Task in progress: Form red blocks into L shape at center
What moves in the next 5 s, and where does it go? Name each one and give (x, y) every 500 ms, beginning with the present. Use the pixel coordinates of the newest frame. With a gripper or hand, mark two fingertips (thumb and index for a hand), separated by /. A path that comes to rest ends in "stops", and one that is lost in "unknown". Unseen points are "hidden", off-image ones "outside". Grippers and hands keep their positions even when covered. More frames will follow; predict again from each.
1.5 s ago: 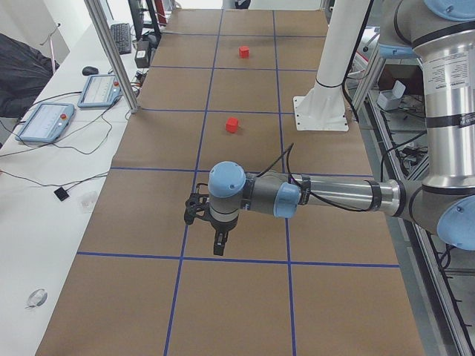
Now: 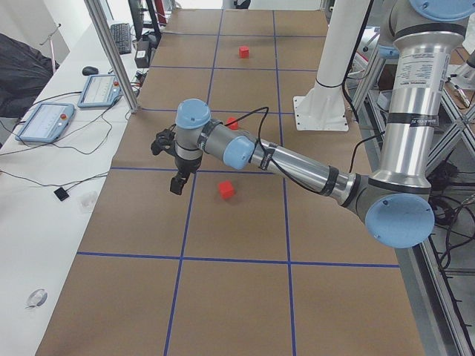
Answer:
red cube: (232, 125) (232, 125) (232, 125) (232, 125) (232, 125) (232, 125) (232, 125) (232, 123) (231, 113) (229, 106) (223, 106)
robot's left gripper: (179, 199)/(192, 179) (183, 156)/(192, 138) (204, 134)/(204, 117) (226, 124)/(225, 110) (233, 122)/(238, 110) (228, 127)/(234, 115) (228, 128)/(234, 117) (230, 130)/(234, 120) (234, 124)/(237, 117) (228, 107)/(230, 100) (219, 107)/(221, 100)

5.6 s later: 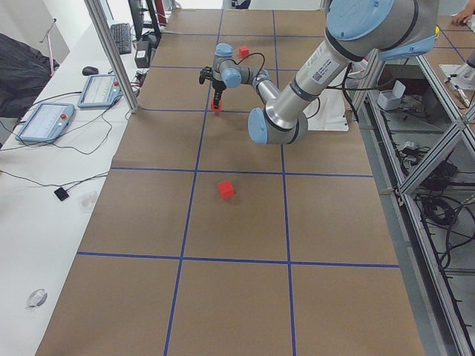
person's right hand: outside outside outside (47, 76)/(51, 78) (57, 63)/(61, 65) (67, 50)/(71, 53) (74, 50)/(79, 54) (79, 51)/(84, 55) stops
robot's left gripper: (216, 108)/(218, 102) (216, 110)/(218, 103) (216, 111)/(218, 104) (213, 109)/(216, 99) (201, 99)/(204, 87) (194, 91)/(198, 79) (194, 92)/(198, 80) (195, 95)/(198, 82) stops
robot's right gripper: (235, 7)/(236, 2) (234, 7)/(236, 2) (235, 7)/(236, 2) (232, 7)/(234, 2) (227, 12)/(228, 8) (233, 28)/(231, 23) (240, 42)/(236, 37) (245, 49)/(241, 43) (248, 53)/(243, 47) stops

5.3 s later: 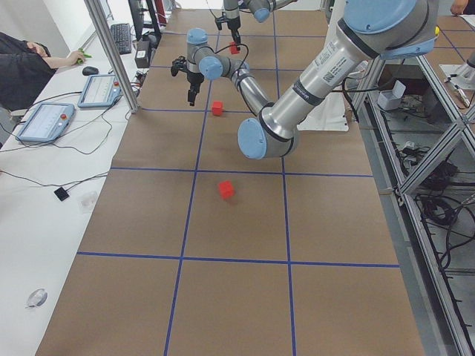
red cube: (235, 48) (239, 71) (242, 86) hidden hidden hidden hidden hidden hidden hidden hidden
person's right hand: (80, 52)/(86, 56) (79, 52)/(85, 56) (72, 52)/(78, 57) (52, 52)/(57, 56) (32, 51)/(36, 54) (17, 50)/(20, 53) (21, 48)/(25, 51) (30, 53)/(35, 58) (45, 64)/(50, 68) (63, 75)/(66, 74) (72, 81)/(75, 78)
robot's left gripper: (193, 103)/(198, 91) (180, 130)/(188, 117) (174, 146)/(183, 133) (174, 148)/(183, 135) stops
robot's right gripper: (241, 50)/(239, 47) (242, 66)/(240, 61) (247, 94)/(247, 89) (246, 110)/(246, 104) (242, 112)/(243, 106) (241, 112)/(241, 107) (236, 110)/(237, 105) (234, 110)/(234, 104) stops

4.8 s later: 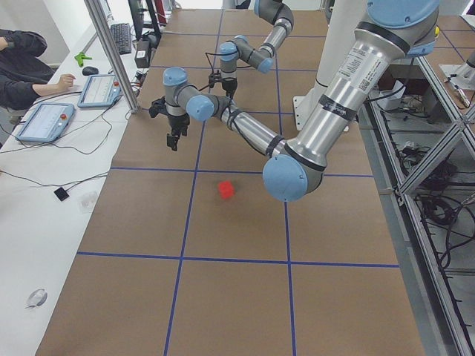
robot's left gripper: (175, 150)/(184, 136) (175, 150)/(184, 136) (175, 150)/(184, 136) (175, 150)/(184, 136) (175, 150)/(184, 136) (175, 150)/(184, 136) (175, 150)/(184, 136) (175, 150)/(184, 136) (174, 150)/(184, 136) (185, 165)/(193, 150) (203, 189)/(204, 171)
robot's right gripper: (230, 110)/(231, 104) (230, 110)/(230, 105) (230, 111)/(230, 105) (229, 111)/(230, 105) (229, 111)/(230, 105) (229, 111)/(230, 105) (228, 111)/(229, 105) (228, 111)/(229, 103) (225, 109)/(226, 99) (216, 94)/(219, 86) (211, 78)/(214, 69)

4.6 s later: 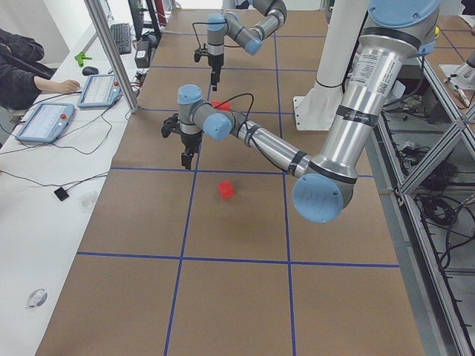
red cube: (226, 190) (226, 190) (226, 190) (226, 190) (226, 190) (226, 190) (226, 190) (226, 190) (228, 184) (221, 164) (209, 134)
person's right hand: (76, 85)/(79, 84) (76, 85)/(79, 84) (76, 85)/(79, 84) (76, 85)/(79, 84) (76, 85)/(79, 84) (76, 85)/(79, 84) (75, 85)/(79, 83) (74, 85)/(78, 83) (48, 71)/(53, 74) (36, 64)/(40, 70) (33, 63)/(37, 70)
robot's left gripper: (190, 171)/(197, 156) (206, 193)/(205, 175) (219, 193)/(213, 177) (222, 192)/(217, 176) (224, 194)/(218, 178) (224, 195)/(218, 179) (225, 197)/(219, 181) (225, 197)/(220, 182) (225, 194)/(221, 184) (224, 175)/(220, 167) (212, 141)/(206, 135)
robot's right gripper: (215, 89)/(217, 80) (210, 76)/(213, 67) (209, 73)/(212, 64) (208, 73)/(211, 63) (208, 73)/(211, 63) (209, 74)/(212, 64) (210, 74)/(213, 64) (211, 76)/(213, 65) (211, 76)/(213, 66) (211, 76)/(214, 65) (208, 72)/(210, 62)

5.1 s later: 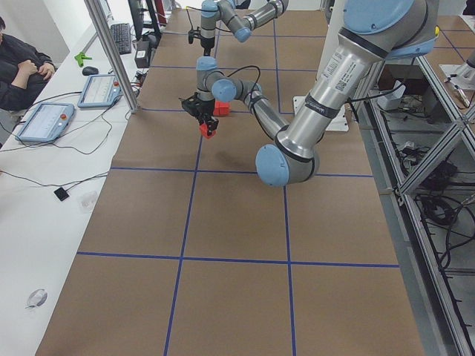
red cube: (208, 131) (202, 118) (202, 113) (206, 113) (208, 113) (210, 112) (212, 111) stops
person's right hand: (33, 63)/(36, 70) (34, 59)/(38, 64) (44, 63)/(48, 67) (52, 67)/(57, 70) outside outside outside outside outside outside outside
robot's left gripper: (211, 138)/(204, 132) (201, 120)/(193, 116) (208, 118)/(199, 115) (209, 117)/(200, 116) (212, 119)/(202, 117) (214, 118)/(204, 117) (218, 114)/(208, 113) stops
robot's right gripper: (207, 70)/(209, 61) (205, 58)/(206, 50) (206, 48)/(205, 40) (207, 43)/(206, 36) stops

